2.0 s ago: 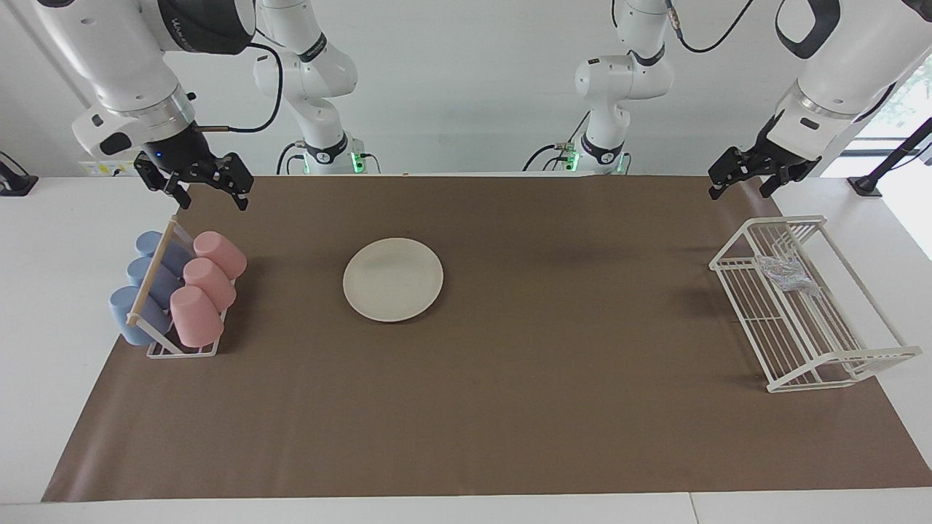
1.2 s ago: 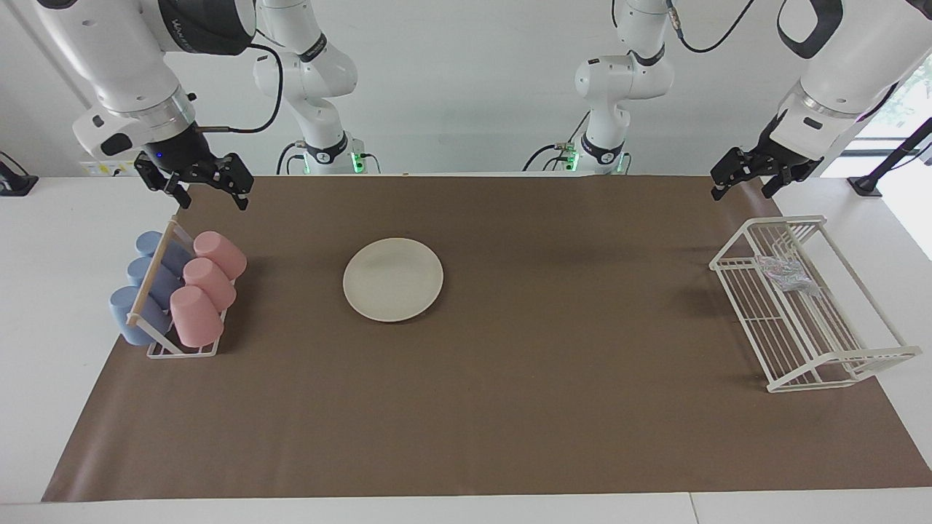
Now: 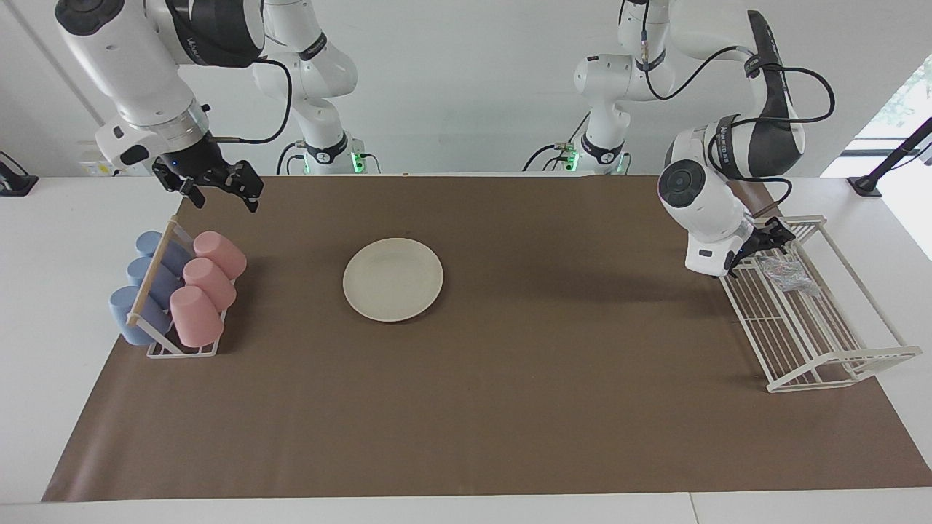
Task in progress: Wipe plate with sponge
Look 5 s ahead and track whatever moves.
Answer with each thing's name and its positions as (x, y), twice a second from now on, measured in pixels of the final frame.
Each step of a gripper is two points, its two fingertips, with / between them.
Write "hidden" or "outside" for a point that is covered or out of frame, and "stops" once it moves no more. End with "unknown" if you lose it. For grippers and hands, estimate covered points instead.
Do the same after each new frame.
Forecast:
silver mesh sponge: (788, 275) (788, 275) (788, 275) (796, 279) hidden (711, 210) (668, 188) (616, 168) (578, 167) (567, 165) (566, 164)
robot's left gripper: (745, 275)/(790, 252) (754, 284)/(799, 260) (765, 287)/(800, 267) (787, 280)/(789, 279) (779, 260)/(781, 258) (722, 215)/(723, 214) (684, 184)/(685, 184) (629, 166)/(629, 167) (589, 167)/(588, 169) (578, 164)/(578, 166) (577, 163)/(577, 165)
robot's right gripper: (206, 203)/(255, 206) (223, 188)/(273, 196) (246, 208)/(301, 216) (321, 204)/(365, 229) (401, 172)/(427, 207) (448, 159)/(466, 195) (490, 158)/(504, 193) (531, 152)/(542, 187) (554, 146)/(565, 177) (556, 146)/(567, 175) (558, 155)/(564, 173)

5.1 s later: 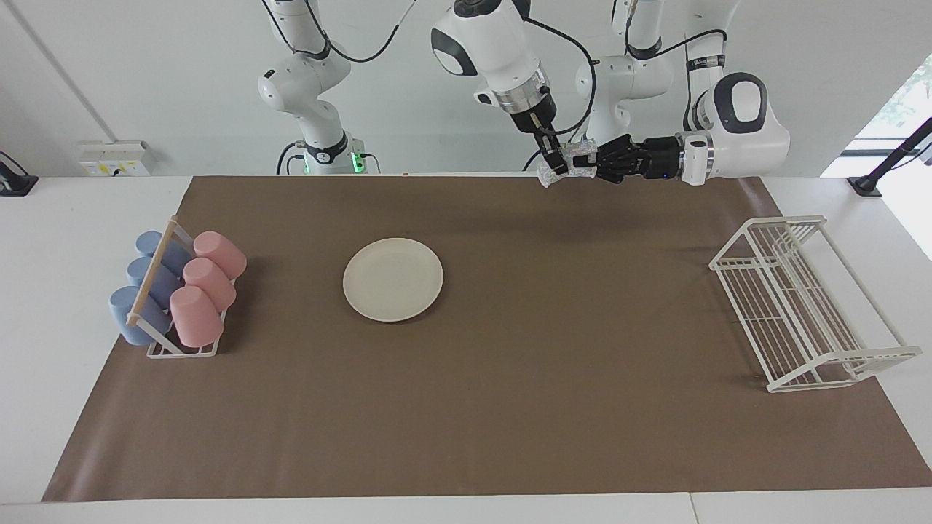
silver mesh sponge: (566, 164) (565, 164) (542, 179) (480, 217) (412, 254) (387, 264) (383, 269) (406, 265) (399, 269) (386, 274) (391, 272)
robot's left gripper: (576, 162)/(576, 164) (576, 160)/(575, 165) (586, 160)/(591, 181) (608, 175)/(626, 191) (625, 193)/(651, 204) (628, 199)/(655, 209) stops
robot's right gripper: (559, 161)/(563, 172) (559, 166)/(560, 170) (535, 181)/(537, 185) (444, 237)/(446, 241) (403, 259)/(405, 262) (391, 262)/(394, 265) (361, 275)/(364, 278) (397, 269)/(400, 272) (397, 271)/(399, 274) (377, 279)/(380, 281) (394, 272)/(397, 275)

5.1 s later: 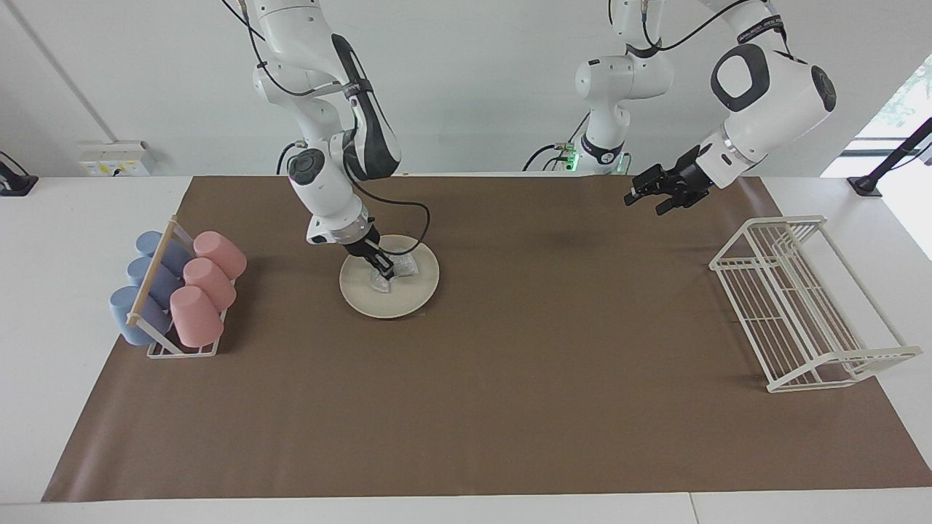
silver mesh sponge: (393, 271) (422, 258) (434, 234) (438, 187) (458, 173) (480, 176) (489, 178) (489, 179) (489, 180) (491, 183) (501, 193)
robot's left gripper: (629, 202)/(658, 211) (629, 202)/(658, 211) (629, 203)/(657, 211) (615, 188)/(629, 203) (597, 160)/(598, 182) (547, 153)/(550, 181) (519, 155)/(525, 186) (502, 157)/(507, 179) (501, 167)/(501, 169) (501, 167)/(502, 169) (514, 180)/(515, 182)
robot's right gripper: (401, 269)/(404, 272) (409, 266)/(412, 269) (428, 245)/(431, 249) (427, 181)/(430, 185) (460, 175)/(462, 179) (481, 178)/(483, 182) (482, 178)/(484, 183) (482, 178)/(484, 183) (482, 180)/(484, 184) (473, 171)/(483, 190) (400, 167)/(430, 193)

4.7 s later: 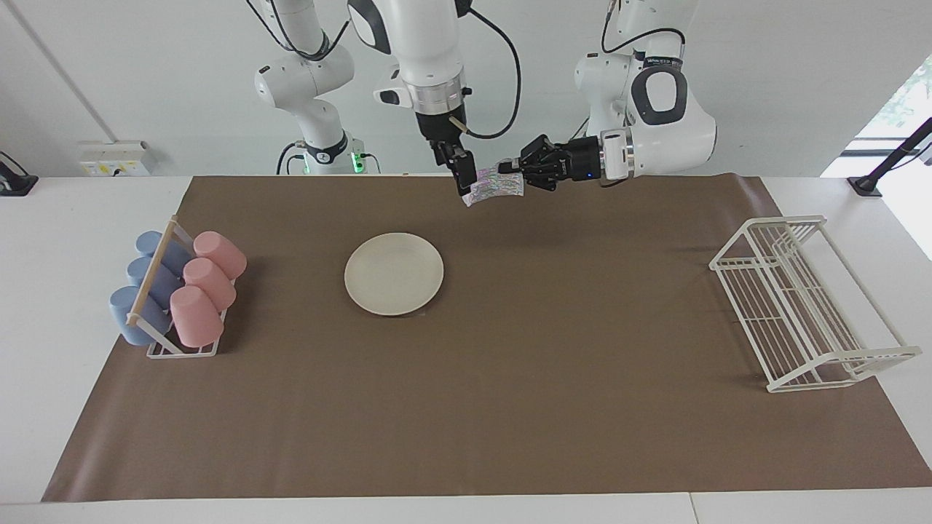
silver mesh sponge: (492, 185) (507, 199) (554, 210) (608, 215) (662, 213) (707, 213) (761, 229) (802, 271) (807, 284) (799, 288) (799, 289)
robot's left gripper: (503, 169)/(503, 172) (533, 191)/(534, 193) (568, 199)/(570, 199) (609, 201)/(613, 201) (657, 194)/(661, 193) (707, 200)/(710, 198) (759, 219)/(762, 217) (790, 269)/(793, 267) (788, 275)/(791, 273) (780, 281)/(793, 273) (761, 289)/(801, 264)
robot's right gripper: (447, 166)/(467, 193) (363, 175)/(401, 195) (298, 189)/(344, 198) (259, 199)/(309, 200) (245, 199)/(295, 199) (232, 191)/(284, 192) (205, 191)/(256, 192) (194, 192)/(245, 192) stops

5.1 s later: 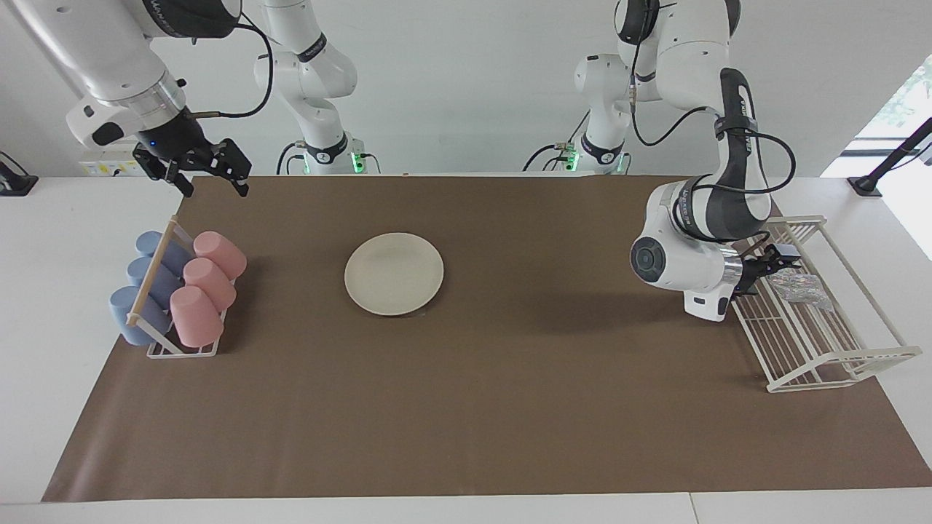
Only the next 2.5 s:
robot's left gripper: (756, 289)/(796, 264) (749, 263)/(792, 232) (747, 204)/(787, 180) (716, 175)/(761, 169) (721, 213)/(766, 208) (710, 191)/(756, 186)

